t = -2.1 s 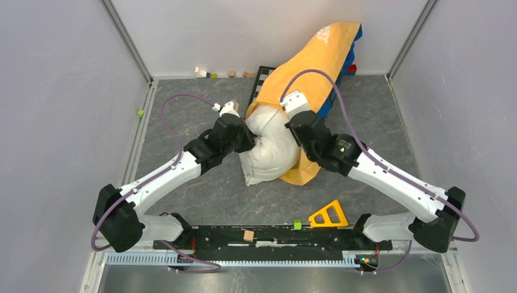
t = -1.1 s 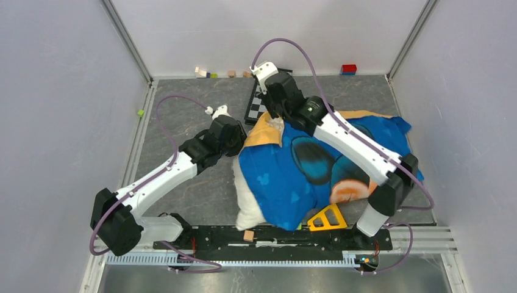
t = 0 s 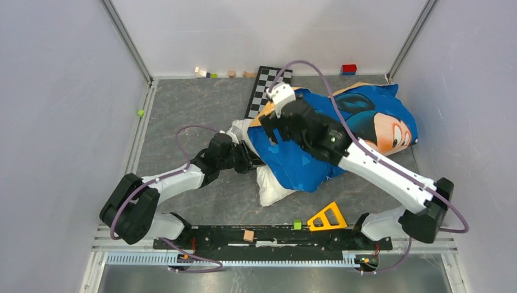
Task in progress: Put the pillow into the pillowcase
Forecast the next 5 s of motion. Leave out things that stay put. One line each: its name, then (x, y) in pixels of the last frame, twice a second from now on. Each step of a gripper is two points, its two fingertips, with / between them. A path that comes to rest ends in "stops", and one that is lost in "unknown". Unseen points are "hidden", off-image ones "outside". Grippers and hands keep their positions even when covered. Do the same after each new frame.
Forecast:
white pillow: (315, 146) (315, 145) (315, 144) (318, 141) (320, 142) (321, 142) (321, 142) (322, 141) (322, 141) (323, 140) (326, 147)
robot's right gripper: (269, 129)/(291, 115) (271, 164)/(290, 148) (272, 139)/(272, 139) (250, 132)/(250, 132) (276, 141)/(298, 128) (292, 175)/(313, 160) (291, 152)/(292, 152) (269, 159)/(278, 152) (275, 194)/(294, 176) (292, 183)/(295, 181) (263, 166)/(263, 166)

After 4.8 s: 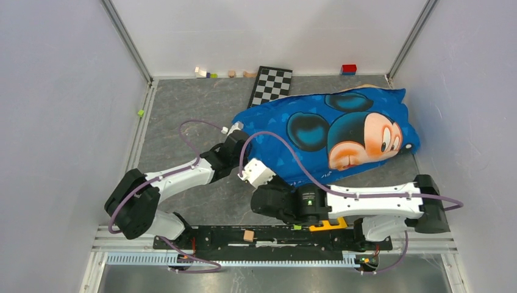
white pillow: (323, 139) (330, 158) (318, 136) (312, 127) stops
orange and blue Mickey Mouse pillowcase: (328, 134) (349, 155) (338, 122) (331, 110) (330, 112) (328, 110) (325, 107) (324, 108) (323, 108) (323, 108) (327, 113)
robot's left gripper: (269, 158)/(269, 158) (271, 160)/(271, 160) (252, 158)/(272, 155) (249, 157)/(265, 154) (253, 150)/(256, 149) (255, 150)/(255, 150) (257, 151)/(257, 151) (254, 147)/(254, 147) stops
robot's right gripper: (270, 181)/(270, 181) (264, 116)/(264, 116) (256, 107)/(256, 107) (246, 113)/(255, 108) (273, 113)/(291, 103) (292, 121)/(301, 115) (270, 118)/(270, 118) (271, 129)/(271, 128) (288, 146)/(308, 135) (307, 148)/(314, 144) (274, 141)/(274, 141)

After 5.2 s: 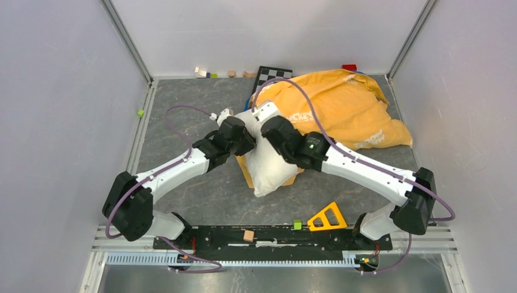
white pillow: (309, 130) (302, 120) (302, 121) (300, 118) (300, 101) (295, 74) (285, 77) (309, 66) (311, 71) (287, 79) (280, 79)
orange and blue Mickey Mouse pillowcase: (330, 117) (322, 117) (322, 118) (323, 119) (315, 112) (284, 109) (268, 116) (310, 98) (306, 107) (286, 106) (280, 105)
small tan cube: (249, 236) (249, 236) (249, 236) (249, 236) (249, 236) (249, 236) (249, 233) (248, 221) stops
robot's left gripper: (254, 145)/(258, 142) (221, 137)/(235, 124) (227, 174)/(239, 158) (253, 169)/(262, 153) (262, 109)/(262, 109) (260, 8)/(260, 8) outside outside outside (247, 24)/(247, 24) (234, 20)/(234, 20)
robot's right gripper: (280, 136)/(280, 136) (299, 98)/(299, 98) (301, 88)/(301, 88) (299, 86)/(299, 86) (319, 68)/(319, 68) (343, 43)/(343, 43) (323, 48)/(323, 48) (342, 33)/(342, 33) (338, 25)/(338, 25) (317, 63)/(321, 62) (318, 59)/(328, 56)

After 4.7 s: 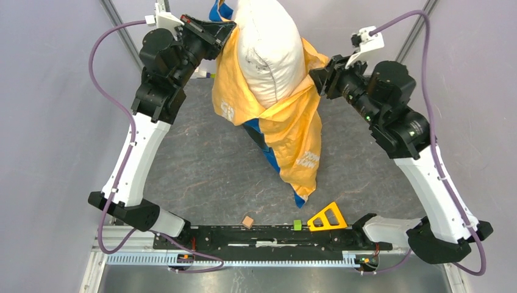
white pillow: (278, 79) (281, 79) (284, 79) (287, 79) (291, 79) (296, 79) (304, 89) (328, 119) (308, 141) stops
orange and blue Mickey Mouse pillowcase: (278, 105) (281, 105) (284, 105) (287, 104) (290, 104) (295, 105) (310, 107) (347, 112) (332, 132) stops
robot's left gripper: (235, 23)/(235, 23) (235, 20)/(235, 20) (235, 17)/(235, 17) (237, 16)/(237, 16) (238, 11)/(238, 11) (258, 1)/(258, 1) (264, 42)/(264, 42) (268, 138)/(268, 138) (231, 153)/(236, 151) (213, 160)/(223, 155) (215, 158)/(225, 152)
robot's right gripper: (311, 70)/(321, 67) (315, 63)/(325, 61) (318, 61)/(334, 56) (328, 60)/(328, 60) (354, 18)/(354, 18) (340, 13)/(340, 13) (319, 2)/(319, 2) (275, 85)/(275, 85) (285, 127)/(285, 127) (248, 131)/(250, 129) (240, 147)/(253, 127)

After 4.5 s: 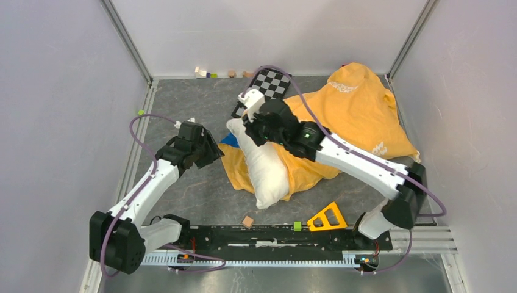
white pillow: (309, 142) (312, 142) (316, 141) (319, 139) (321, 137) stops
robot's left gripper: (213, 160)/(223, 154) (215, 158)/(225, 152) (219, 159)/(229, 150) (244, 157)/(253, 150) (273, 156)/(280, 151) (280, 163)/(287, 158) (288, 162)/(294, 159) (293, 153)/(295, 152) (282, 157)/(282, 157) (280, 163)/(280, 163) (283, 162)/(288, 159)
robot's right gripper: (246, 131)/(249, 129) (240, 148)/(254, 128) (255, 133)/(255, 133) (271, 115)/(271, 115) (279, 125)/(279, 125) (280, 122)/(280, 122) (280, 121)/(280, 121) (282, 118)/(282, 118) (290, 114)/(290, 114) (285, 118)/(285, 118) (283, 119)/(283, 119)

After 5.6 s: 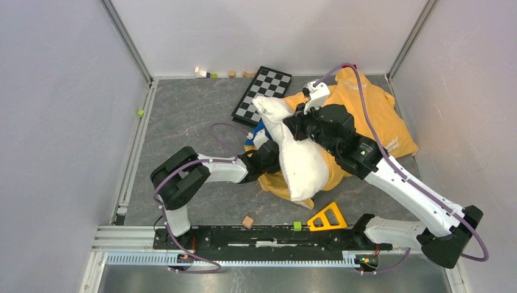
white pillow: (325, 136) (326, 137) (328, 145) (329, 145) (329, 143) (330, 143) (327, 144) (321, 145) (318, 146) (317, 147) (312, 146)
orange and blue Mickey Mouse pillowcase: (341, 134) (341, 135) (341, 136) (342, 135) (343, 135) (343, 135) (341, 134) (338, 133) (333, 135) (332, 137) (327, 137)
robot's left gripper: (284, 163)/(288, 162) (277, 161)/(277, 161) (264, 181)/(264, 181) (276, 162)/(281, 160) (277, 168)/(287, 165) (284, 168)/(284, 168) (253, 160)/(253, 160) (249, 157)/(249, 157) (246, 158)/(246, 158) (241, 155)/(241, 155) (240, 147)/(240, 147)
robot's right gripper: (285, 119)/(285, 119) (291, 118)/(291, 118) (282, 141)/(282, 141) (283, 139)/(283, 139) (283, 135)/(283, 135) (287, 132)/(287, 132) (286, 153)/(286, 153) (260, 143)/(272, 129) (248, 145)/(257, 131) (262, 152)/(262, 152) (257, 140)/(257, 140)

